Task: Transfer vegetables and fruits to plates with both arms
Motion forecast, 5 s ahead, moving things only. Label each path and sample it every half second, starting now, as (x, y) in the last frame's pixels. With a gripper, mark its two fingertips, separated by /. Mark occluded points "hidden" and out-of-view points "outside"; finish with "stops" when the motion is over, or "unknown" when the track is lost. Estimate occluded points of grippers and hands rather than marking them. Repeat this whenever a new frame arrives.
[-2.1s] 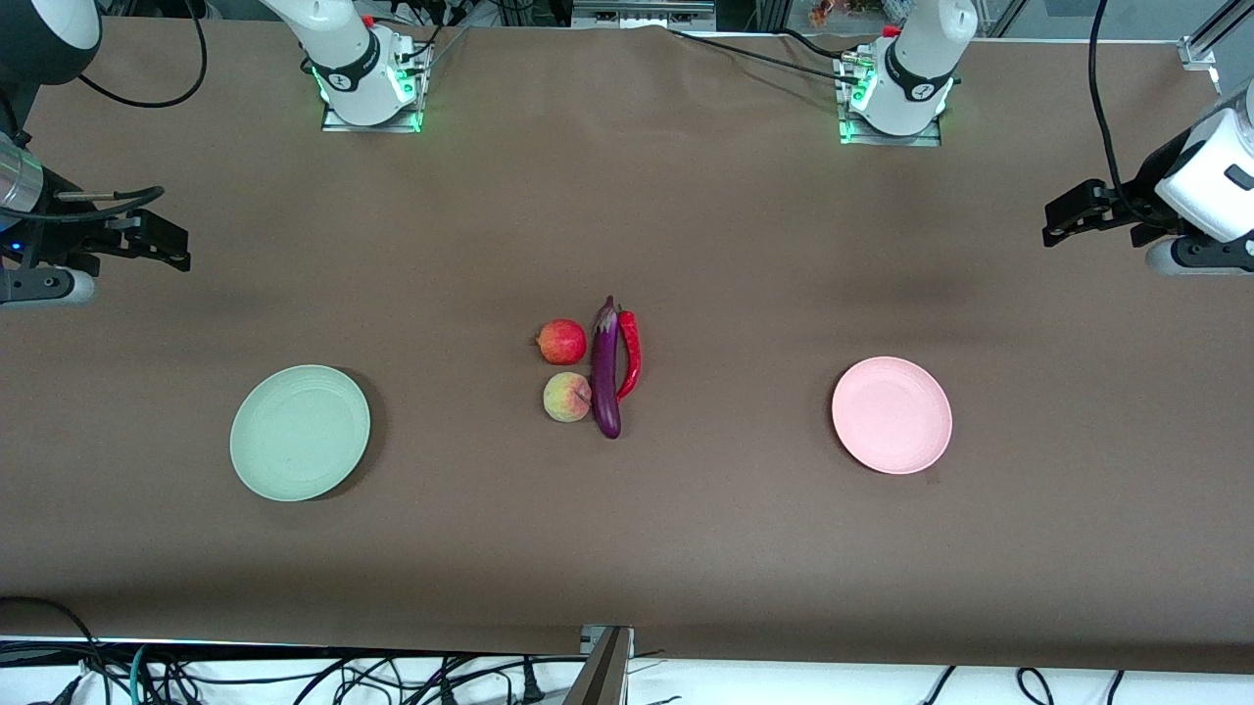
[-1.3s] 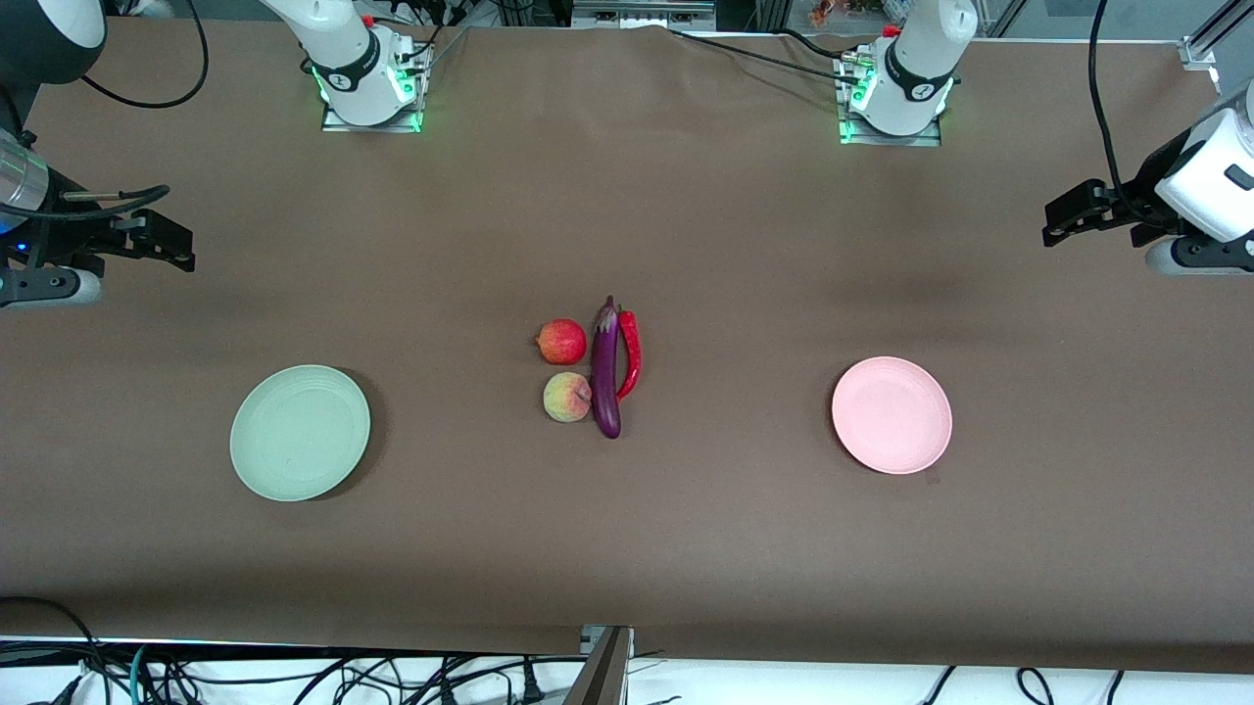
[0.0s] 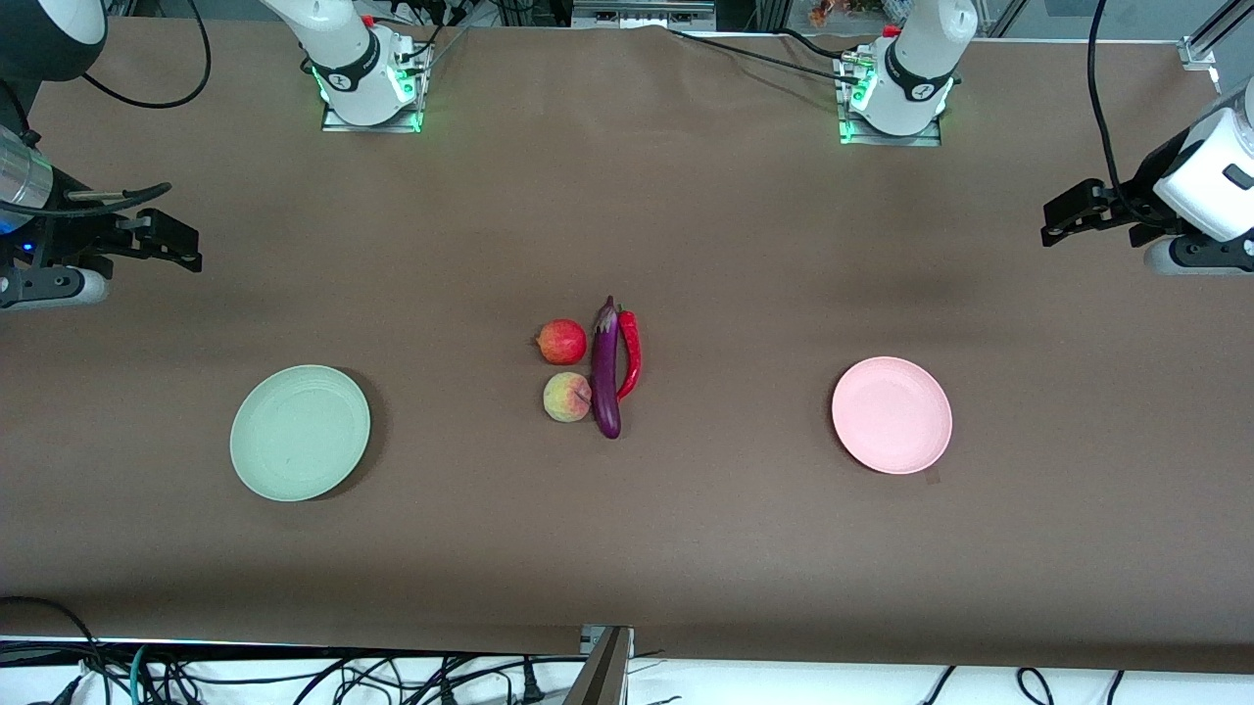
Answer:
robot's right gripper: (113, 271)/(195, 265) (131, 270)/(210, 266) (182, 283)/(259, 276) (254, 311)/(323, 301) (330, 324)/(395, 309) (421, 325)/(483, 316) (510, 331)/(567, 330) (535, 342)/(589, 343) (534, 346)/(588, 347) stops

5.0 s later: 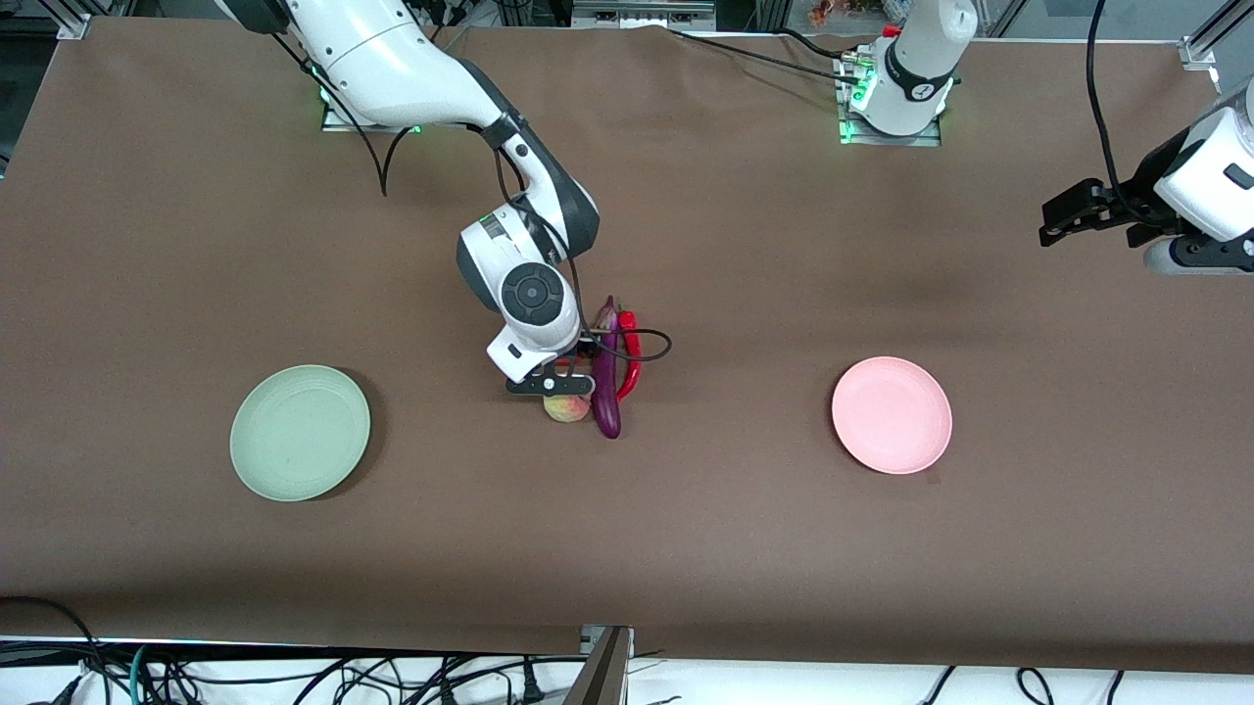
red pomegranate: (562, 341) (560, 343) (505, 356) (369, 387) (291, 412) (267, 426) (255, 429) hidden hidden hidden (253, 433)
robot's left gripper: (1044, 238)/(1125, 238) (1044, 238)/(1125, 238) (1044, 238)/(1125, 238) (1043, 238)/(1124, 238) (1048, 236)/(1130, 237) (1048, 237)/(1130, 238) (1004, 271)/(1083, 276) (945, 288)/(1017, 298) (818, 289)/(883, 298) (680, 344)/(735, 339) (640, 349)/(690, 338)
robot's right gripper: (539, 350)/(581, 351) (539, 355)/(580, 355) (479, 364)/(524, 362) (324, 404)/(371, 394) (258, 430)/(303, 417) (232, 440)/(277, 428) (229, 443)/(274, 432) (225, 448)/(281, 435) (264, 445)/(319, 428) (328, 438)/(383, 426) (398, 421)/(449, 416)

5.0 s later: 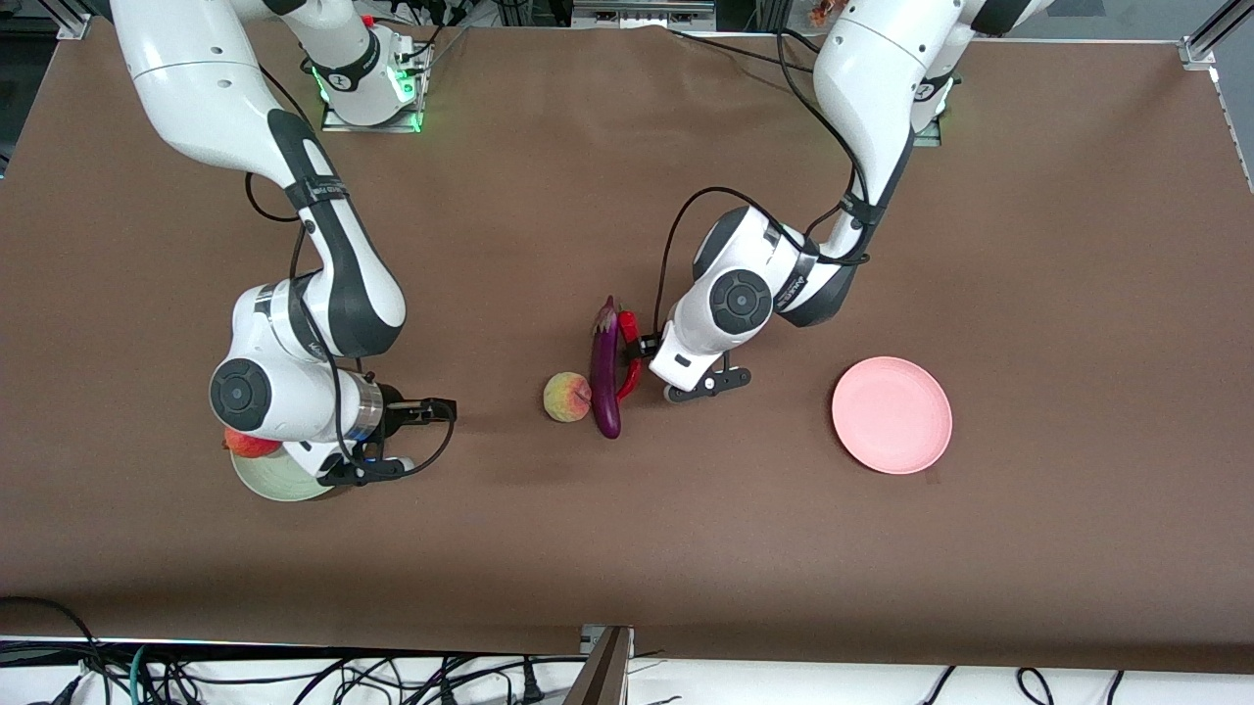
yellow-pink peach: (566, 398) (566, 398) (566, 398) (566, 398) (566, 398) (566, 398) (555, 402) (501, 424) (360, 435) (305, 435) (311, 435)
red chili pepper: (631, 352) (631, 352) (631, 352) (633, 360) (672, 390) (810, 420) (868, 427) (886, 427) (899, 426) stops
robot's left gripper: (640, 349)/(689, 338) (620, 350)/(668, 339) (617, 347)/(649, 340) (624, 346)/(635, 344) (661, 380)/(673, 378) (804, 407)/(817, 407) (860, 414)/(872, 416) (883, 418)/(895, 420) (892, 419)/(909, 423) (860, 415)/(908, 429) (797, 395)/(848, 401)
robot's right gripper: (398, 421)/(450, 416) (452, 417)/(502, 417) (497, 414)/(547, 417) (521, 408)/(571, 411) (528, 402)/(577, 404) (535, 396)/(583, 398) (544, 395)/(579, 397) (482, 421)/(519, 420) (326, 437)/(365, 427) (286, 441)/(324, 427) (286, 441)/(325, 427)

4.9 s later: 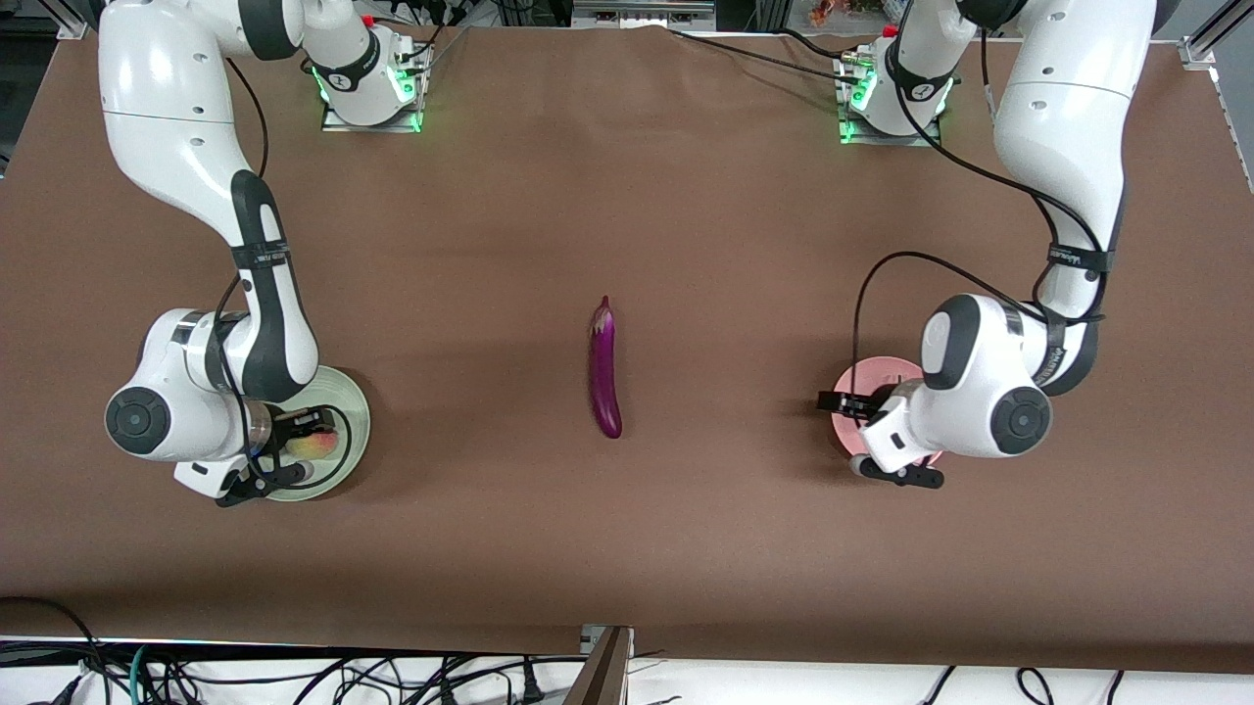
purple eggplant: (605, 370) (605, 370) (605, 370) (605, 370) (614, 377) (629, 391) (717, 420) (884, 444) (886, 427) (881, 417) (860, 411)
robot's left gripper: (821, 403)/(871, 413) (716, 364)/(767, 358) (589, 332)/(639, 320) (581, 343)/(630, 335) (578, 339)/(626, 337) (606, 357)/(626, 357) (698, 396)/(716, 396) (877, 416)/(895, 422) (882, 397)/(899, 403) (881, 386)/(899, 392) (874, 383)/(916, 398)
robot's right gripper: (287, 440)/(324, 427) (271, 445)/(323, 427) (221, 400)/(280, 383) (179, 302)/(250, 292) (174, 262)/(251, 249) (110, 235)/(191, 226) (128, 239)/(208, 231) stops

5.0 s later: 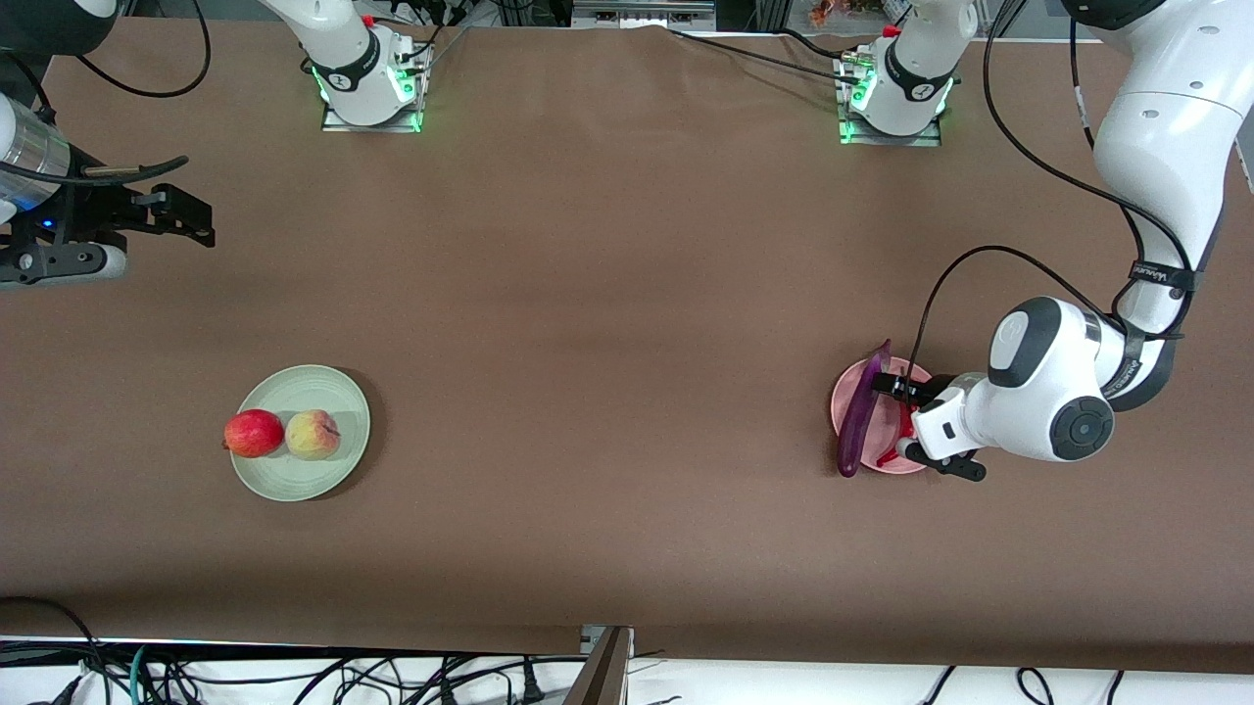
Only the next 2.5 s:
robot's left gripper: (874, 383)/(917, 398) (876, 385)/(924, 401) (932, 329)/(995, 345) (996, 228)/(1083, 239) (1005, 206)/(1094, 214) (1007, 206)/(1090, 212)

